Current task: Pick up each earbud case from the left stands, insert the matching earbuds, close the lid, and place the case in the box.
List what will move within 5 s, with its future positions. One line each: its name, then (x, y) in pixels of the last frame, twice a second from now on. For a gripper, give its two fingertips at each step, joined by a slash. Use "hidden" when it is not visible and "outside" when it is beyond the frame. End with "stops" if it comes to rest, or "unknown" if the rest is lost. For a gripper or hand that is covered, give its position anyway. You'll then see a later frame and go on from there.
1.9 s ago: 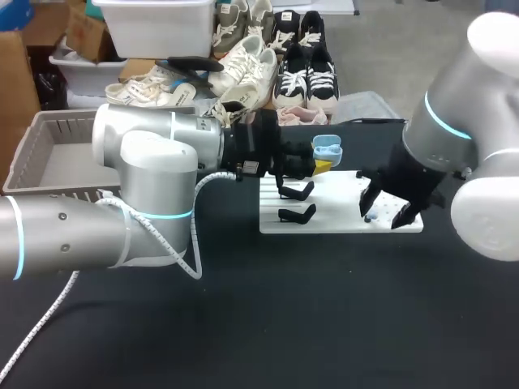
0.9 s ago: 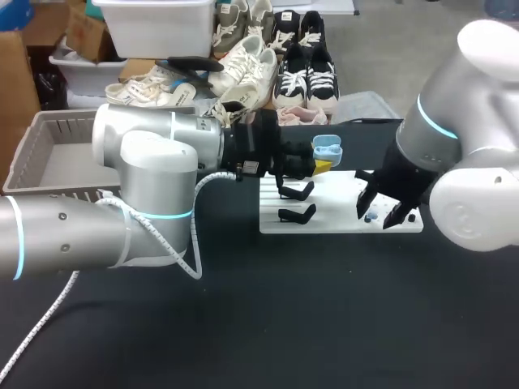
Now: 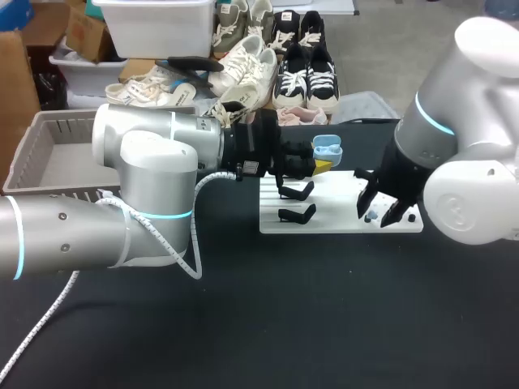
light blue earbud: (371, 216) (372, 216) (372, 212) (370, 195) (365, 171) (355, 146) (332, 146) (327, 148) stops
robot's right gripper: (363, 216)/(382, 223) (366, 218)/(378, 223) (368, 219)/(376, 222) (372, 200)/(380, 202) (373, 178)/(381, 177) (352, 144)/(359, 141) (328, 144)/(335, 140) (321, 148)/(328, 144) stops

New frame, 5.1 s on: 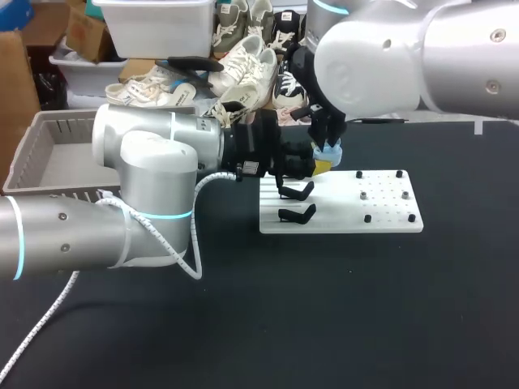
robot's right gripper: (322, 147)/(329, 144) (323, 148)/(330, 145) (325, 150)/(332, 147) (324, 150)/(331, 147) (323, 152)/(330, 149) (324, 151)/(331, 148) (323, 150)/(330, 147) (322, 150)/(329, 148) (322, 152)/(329, 149) (318, 154)/(332, 149) (319, 135)/(335, 129)

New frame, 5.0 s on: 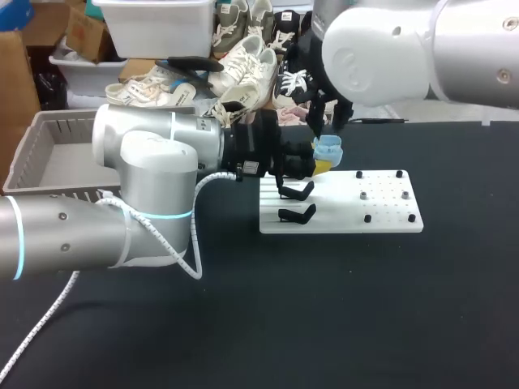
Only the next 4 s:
light blue earbud case: (328, 152) (328, 152) (328, 152) (328, 153) (301, 148) (255, 138) (209, 129) (181, 141) (165, 168)
robot's left gripper: (326, 155)/(329, 165) (326, 155)/(329, 165) (326, 155)/(329, 165) (327, 155)/(329, 165) (326, 155)/(329, 165) (290, 127)/(294, 137) (211, 115)/(217, 124) (164, 141)/(170, 149) (163, 141)/(176, 156)
robot's right gripper: (319, 135)/(335, 129) (334, 122)/(351, 119) (330, 134)/(345, 131) (329, 136)/(345, 134) (340, 127)/(357, 127) (403, 186)/(420, 191) (417, 208)/(434, 216) (408, 201)/(424, 209) (396, 199)/(414, 207)

